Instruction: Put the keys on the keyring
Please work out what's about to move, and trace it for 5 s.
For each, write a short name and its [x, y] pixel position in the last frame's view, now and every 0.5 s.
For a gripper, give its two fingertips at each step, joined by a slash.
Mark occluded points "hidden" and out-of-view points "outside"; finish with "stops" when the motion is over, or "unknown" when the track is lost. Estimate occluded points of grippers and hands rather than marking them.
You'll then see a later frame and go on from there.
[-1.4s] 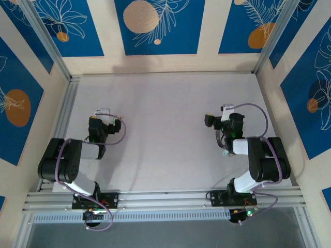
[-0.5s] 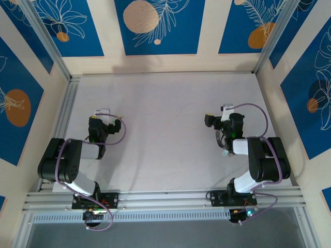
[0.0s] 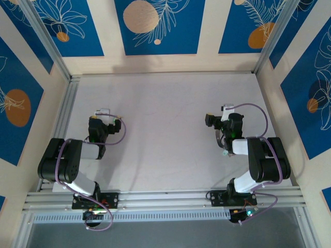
robot's left gripper: [99, 116]/[116, 117] [108, 103]/[128, 106] [145, 123]/[158, 127] [145, 123]/[158, 127] [139, 120]/[153, 125] [140, 122]/[153, 126] [140, 122]/[154, 126] [140, 122]/[154, 127] [140, 122]/[153, 126] stops
robot's right gripper: [209, 114]/[226, 113] [214, 108]/[231, 112] [210, 119]/[223, 128] [211, 120]/[224, 130] [205, 117]/[218, 126] [209, 110]/[224, 116] [222, 115]/[231, 117] [225, 118]/[231, 119] [227, 120]/[230, 121] stops

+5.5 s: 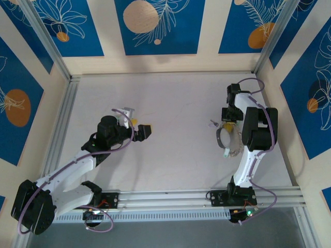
large metal keyring with keys: [230, 138] [207, 144] [184, 149] [162, 156] [148, 156] [149, 154] [155, 154] [159, 154] [157, 153] [155, 151] [155, 152]
robot's left gripper: [137, 121]/[151, 125] [139, 122]/[152, 127] [143, 123]/[148, 129] [142, 134]/[142, 142] [149, 139]/[149, 142] [153, 145]/[153, 146] [151, 143]/[151, 147] [151, 139]/[151, 141] stops
robot's right gripper: [230, 122]/[230, 122] [210, 110]/[210, 110] [177, 124]/[177, 124] [164, 134]/[164, 134] [155, 141]/[155, 141] [152, 141]/[152, 140] [152, 139]/[152, 139] [155, 141]/[155, 141] [155, 140]/[155, 140] [155, 138]/[155, 138] [155, 137]/[155, 137]

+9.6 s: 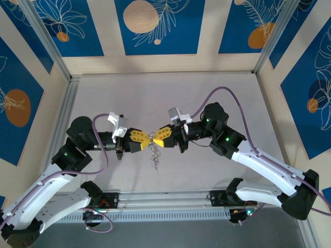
large metal keyring with keys: [155, 151] [155, 151] [156, 150] [157, 153] [156, 158] [156, 155] [155, 153] [158, 160] [153, 152] [152, 157] [155, 158]
robot's right gripper: [154, 140]/[154, 140] [152, 139]/[152, 139] [151, 137]/[151, 136] [152, 136]/[152, 136] [154, 143]/[154, 143] [155, 146]/[155, 146] [154, 143]/[154, 143] [153, 143]/[153, 143] [152, 143]/[152, 143] [159, 141]/[158, 134] [163, 140]/[163, 135]

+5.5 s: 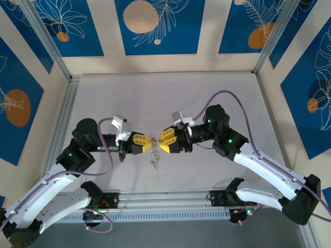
large metal keyring with keys: [155, 152] [154, 155] [156, 154] [157, 148] [157, 147] [159, 156] [157, 156] [155, 155] [157, 158] [158, 161] [157, 157]
robot's left gripper: [152, 143]/[152, 143] [153, 143]/[153, 143] [153, 141]/[153, 141] [153, 137]/[153, 143] [147, 134]/[149, 141] [149, 136]/[150, 143] [153, 138]/[154, 144] [156, 142]/[156, 146] [158, 148]/[158, 148] [156, 149]/[156, 149] [155, 145]/[155, 145]
robot's right gripper: [160, 146]/[159, 141] [158, 146]/[157, 141] [156, 144]/[156, 142] [157, 139]/[157, 139] [160, 134]/[160, 134] [159, 142]/[159, 142] [159, 146]/[159, 146] [158, 147]/[158, 146] [161, 148]/[161, 148] [168, 150]/[169, 140] [163, 150]/[162, 142]

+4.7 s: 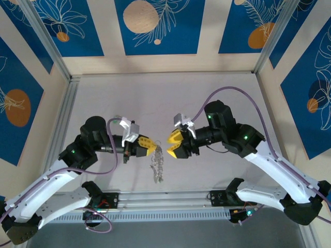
large metal keyring with keys: [158, 162] [157, 154] [156, 151] [155, 150] [155, 150] [158, 149] [161, 149] [160, 156] stops
robot's left gripper: [156, 147]/[156, 147] [156, 143]/[156, 143] [157, 139]/[157, 139] [156, 138]/[156, 138] [155, 137]/[155, 137] [156, 137]/[156, 137] [149, 135]/[150, 143] [155, 139]/[156, 146] [157, 142]/[157, 148] [157, 146]/[157, 146] [157, 146]/[157, 146]
robot's right gripper: [168, 151]/[168, 142] [161, 148]/[160, 140] [161, 147]/[160, 139] [163, 145]/[163, 137] [160, 143]/[160, 136] [157, 139]/[157, 139] [161, 134]/[161, 133] [161, 143]/[161, 143] [160, 146]/[160, 146] [159, 146]/[159, 146] [174, 144]/[175, 132]

